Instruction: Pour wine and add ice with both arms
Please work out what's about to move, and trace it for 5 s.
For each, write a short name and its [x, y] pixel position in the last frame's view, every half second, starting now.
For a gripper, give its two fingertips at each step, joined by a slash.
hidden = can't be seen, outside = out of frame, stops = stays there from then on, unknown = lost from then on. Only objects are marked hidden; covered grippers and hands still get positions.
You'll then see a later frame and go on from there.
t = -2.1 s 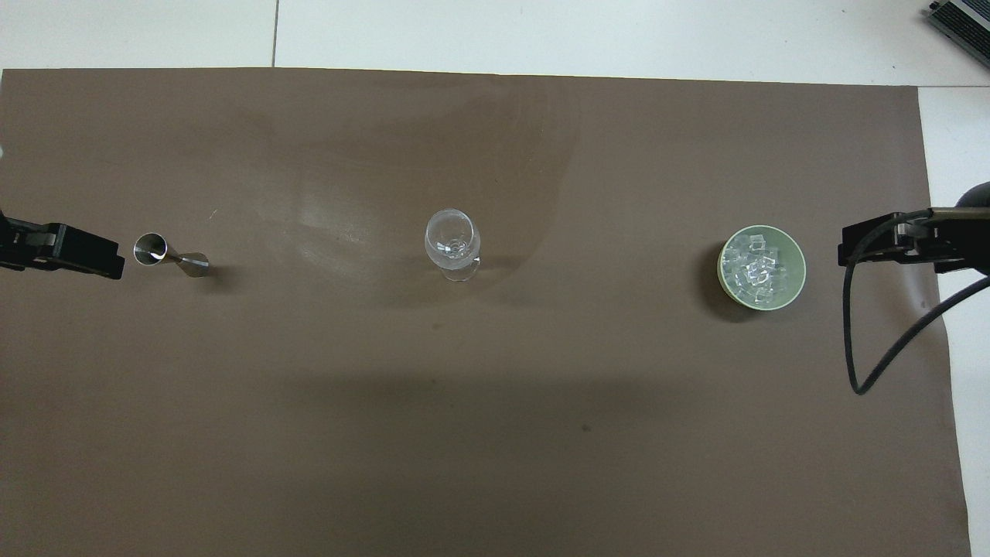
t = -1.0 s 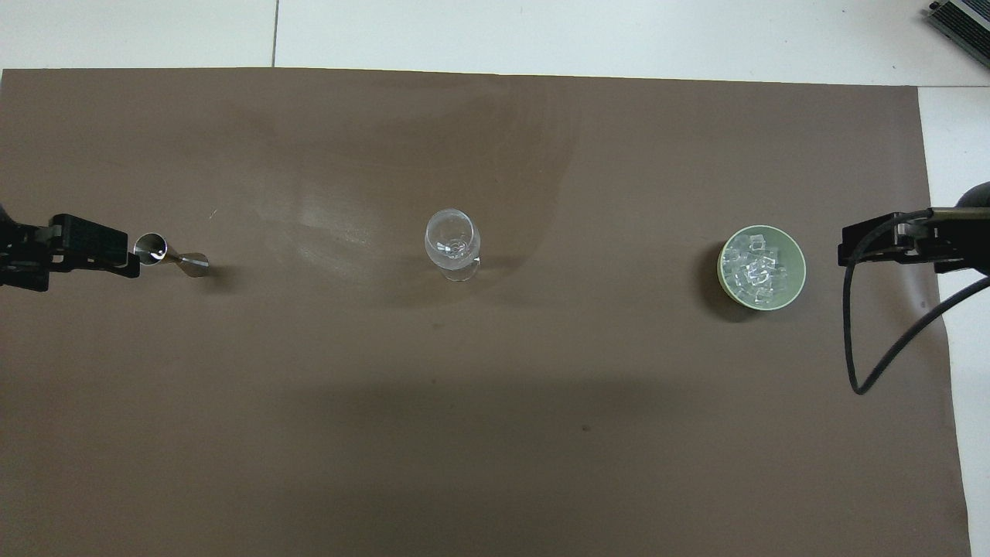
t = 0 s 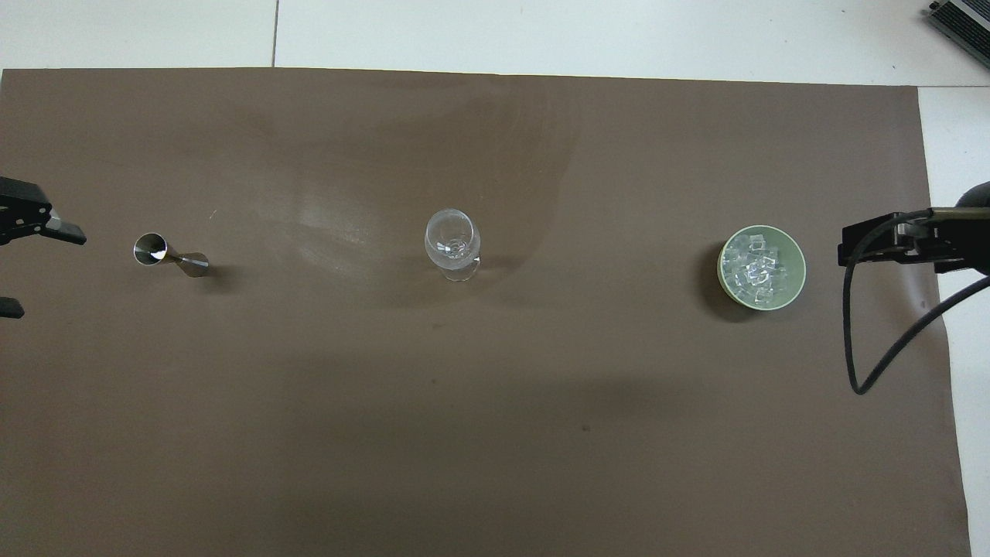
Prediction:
robot's left gripper: [74, 237]/[17, 305] [70, 236]/[22, 312] [75, 239]/[29, 317] [58, 251]/[30, 332] [70, 253]/[51, 326] [76, 247]/[65, 318] [81, 245]/[80, 311] [84, 242]/[85, 306] [85, 239]/[87, 304] [82, 233]/[86, 298] [102, 238]/[103, 301]

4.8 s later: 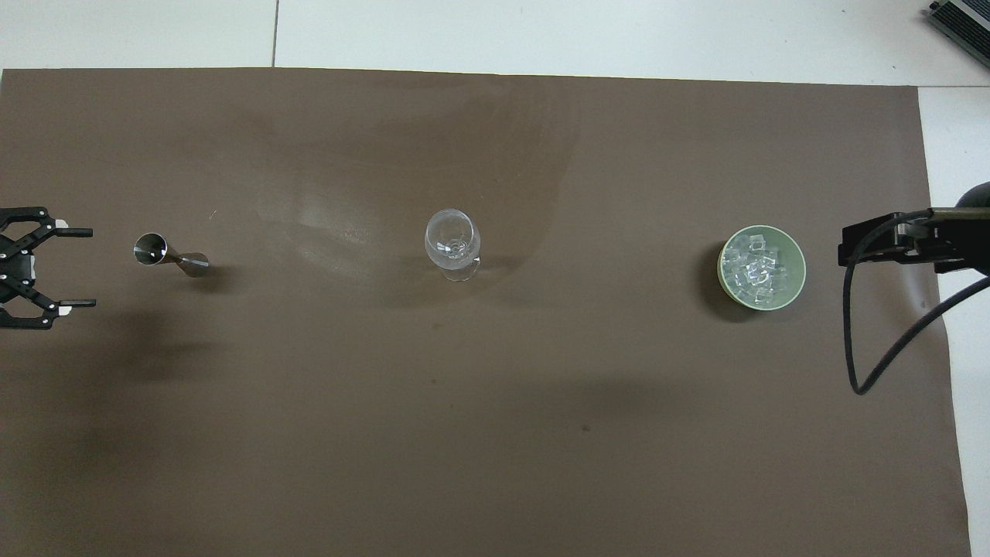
robot's left gripper: [94, 236]/[96, 299] [116, 235]/[116, 295] [129, 237]/[129, 294] [148, 239]/[147, 295] [162, 241]/[161, 296] [174, 239]/[173, 293] [181, 238]/[181, 292] stops

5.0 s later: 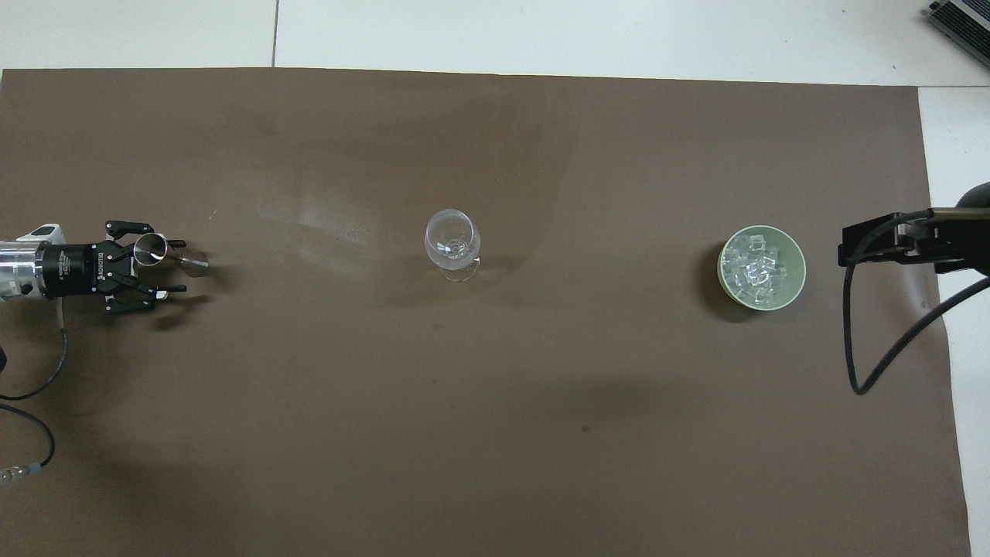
robot's left gripper: [182, 245]/[183, 285] [182, 246]/[183, 283] [183, 248]/[184, 282] [184, 249]/[185, 280] [185, 251]/[186, 277] [186, 255]/[187, 273] [186, 257]/[187, 271] stops

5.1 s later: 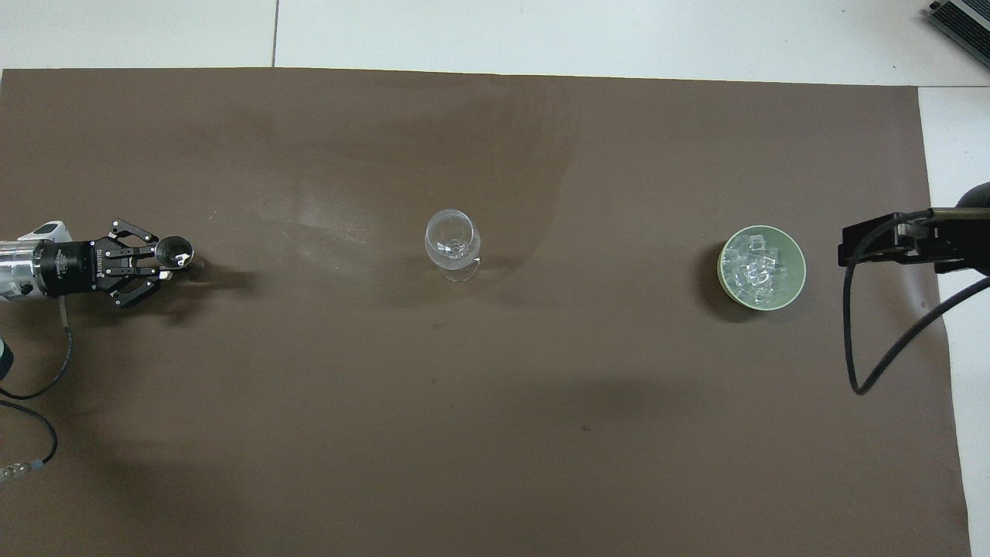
steel jigger: [181, 257] [184, 252] [189, 248] [203, 233] [230, 215] [261, 195] [288, 177] [305, 174] [349, 182] [377, 186] [391, 187]
robot's left gripper: [187, 250]/[187, 264] [193, 247]/[193, 261] [202, 237]/[203, 251] [220, 219]/[221, 233] [260, 199]/[261, 213] [286, 184]/[287, 198] [295, 172]/[297, 186] [317, 175]/[318, 190] [356, 181]/[357, 196] [379, 183]/[380, 198] [392, 183]/[393, 198]

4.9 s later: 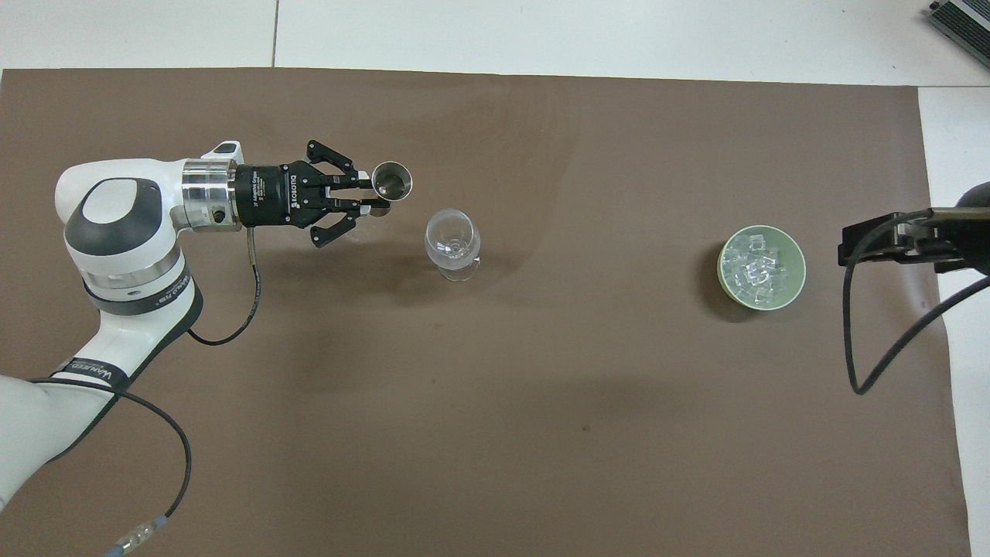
steel jigger: [388, 187] [401, 187] [407, 187] [407, 195] [406, 199] [405, 200] [406, 200] [409, 205] stops

